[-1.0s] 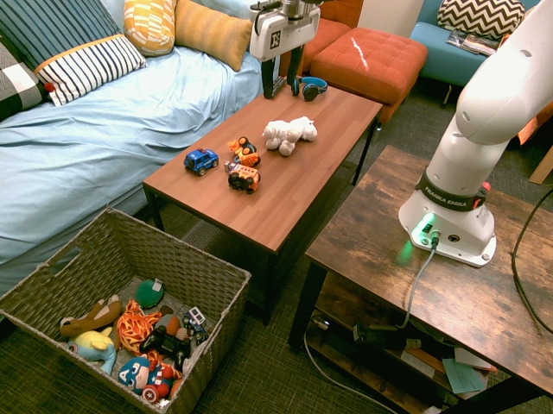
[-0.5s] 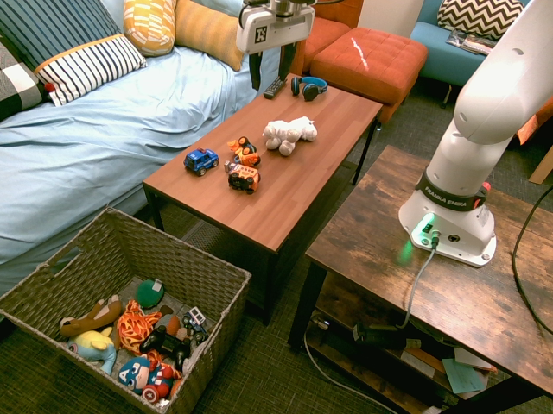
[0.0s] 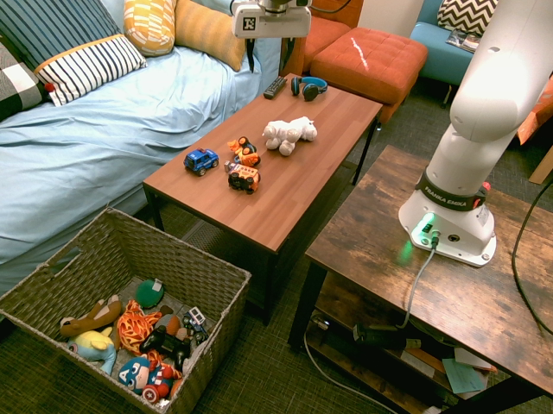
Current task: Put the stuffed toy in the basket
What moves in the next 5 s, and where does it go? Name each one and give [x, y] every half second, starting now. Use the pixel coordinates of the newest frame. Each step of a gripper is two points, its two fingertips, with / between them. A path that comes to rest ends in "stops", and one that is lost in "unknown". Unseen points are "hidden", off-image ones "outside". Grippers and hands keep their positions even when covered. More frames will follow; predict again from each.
white stuffed animal: [289, 135] [289, 135] [289, 135] [289, 135] [286, 135] [281, 135] [271, 135] [238, 140] [204, 146] [168, 163] [132, 216]
gripper: [279, 69]/[252, 71] [293, 82]/[267, 79] [301, 104]/[279, 98] [307, 124]/[286, 119] [301, 134]/[280, 130] [296, 137]/[278, 134] [286, 129]/[275, 127] [263, 84]/[258, 83] [213, 103]/[208, 103] [182, 142]/[177, 142] [132, 210]/[126, 211]

